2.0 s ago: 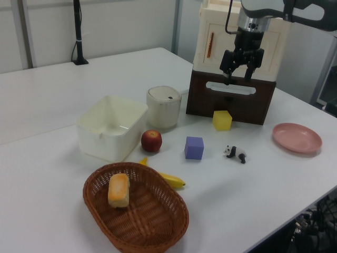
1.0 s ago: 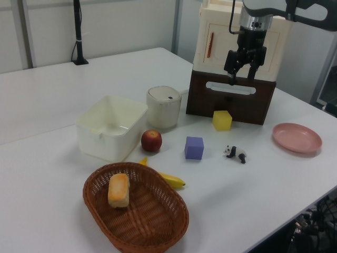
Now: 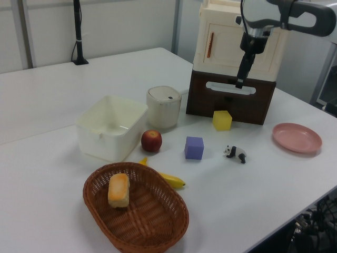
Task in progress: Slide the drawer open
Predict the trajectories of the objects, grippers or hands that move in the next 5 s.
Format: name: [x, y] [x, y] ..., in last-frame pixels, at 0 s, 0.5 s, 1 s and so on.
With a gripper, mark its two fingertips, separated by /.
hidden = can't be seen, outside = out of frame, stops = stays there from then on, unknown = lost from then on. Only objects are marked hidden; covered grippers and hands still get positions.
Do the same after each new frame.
gripper: [244, 77]/[239, 87] [236, 79]/[232, 92] [238, 82]/[234, 95] [238, 82]/[233, 95] [237, 82]/[232, 95] [235, 84]/[230, 97] [234, 87]/[229, 100] [233, 87]/[228, 100] [232, 88]/[228, 100] stops

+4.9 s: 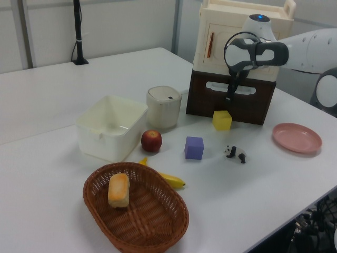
gripper: [232, 89]/[227, 101] [230, 92]/[227, 100] [230, 93]/[227, 99] [229, 94]/[227, 99] [228, 93]/[227, 98] [226, 93]/[225, 97] [226, 93]/[225, 96] [226, 94]/[225, 96] [225, 95]/[225, 96] [225, 96]/[225, 98] [225, 97]/[225, 99]

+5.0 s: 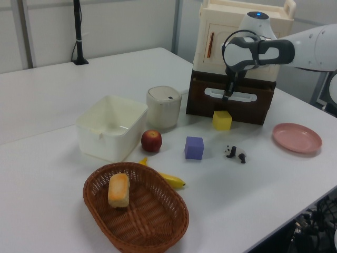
gripper: [225, 97]/[225, 99] [224, 100]/[223, 101] [223, 101]/[223, 102] [223, 102]/[223, 103] [223, 103]/[223, 104] [222, 105]/[222, 106] [219, 104]/[218, 108] [216, 101]/[214, 110] [228, 87]/[222, 97] [230, 85]/[215, 93] [219, 91]/[199, 98]

